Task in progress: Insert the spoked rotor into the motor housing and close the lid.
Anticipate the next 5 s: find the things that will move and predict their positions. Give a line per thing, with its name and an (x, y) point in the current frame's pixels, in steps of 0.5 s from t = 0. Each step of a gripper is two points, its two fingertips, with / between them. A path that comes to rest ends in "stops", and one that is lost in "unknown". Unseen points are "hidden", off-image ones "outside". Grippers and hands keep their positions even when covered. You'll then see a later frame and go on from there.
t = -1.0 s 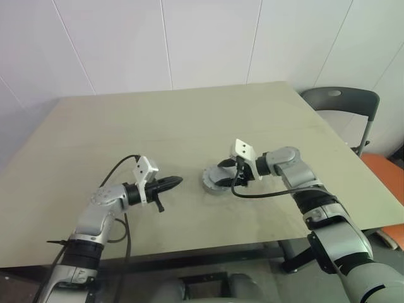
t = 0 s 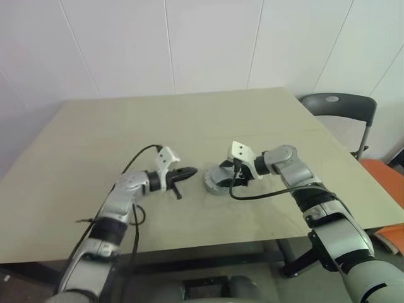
gray round motor housing with lid: (218, 180) (219, 181) (220, 182) (220, 182) (220, 182) (220, 182) (210, 182) (203, 179) (201, 170) (181, 142) (183, 141)
left gripper: (197, 169)/(198, 170) (213, 171)/(213, 174) (220, 179)/(220, 181) (219, 182)/(219, 184) (217, 177)/(218, 179) (216, 172)/(217, 174) (214, 169)/(214, 171) (210, 165)/(211, 167) (176, 128)/(177, 129) (162, 160)/(162, 162) (153, 141)/(157, 157)
right gripper: (219, 166)/(216, 184) (217, 164)/(217, 182) (217, 158)/(215, 174) (225, 148)/(215, 159) (227, 165)/(222, 171) (230, 182)/(228, 184) (199, 182)/(208, 194) (194, 184)/(205, 195) (193, 175)/(202, 185) (172, 150)/(182, 160) (175, 150)/(185, 160)

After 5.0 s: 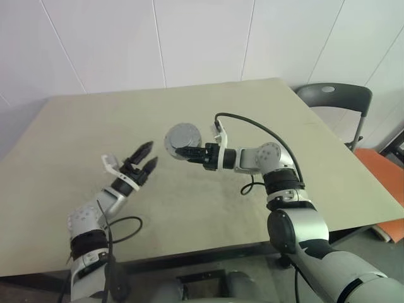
gray round motor housing with lid: (183, 141) (181, 142) (179, 144) (176, 146) (179, 148) (140, 146) (114, 154) (106, 162) (111, 166) (115, 165) (115, 164)
left gripper: (153, 141)/(157, 157) (169, 135)/(172, 154) (170, 136)/(173, 152) (167, 139)/(170, 150) (170, 141)/(174, 151) (133, 140)/(135, 150) (108, 147)/(111, 156) (102, 153)/(107, 162) (113, 159)/(119, 166) (140, 160)/(154, 167) (156, 153)/(175, 164)
right gripper: (175, 150)/(185, 160) (173, 152)/(183, 161) (171, 154)/(181, 163) (167, 157)/(178, 166) (170, 143)/(181, 155) (173, 148)/(169, 163) (173, 153)/(164, 172) (174, 156)/(166, 176) (177, 156)/(168, 176) (200, 152)/(191, 171) (220, 144)/(208, 161)

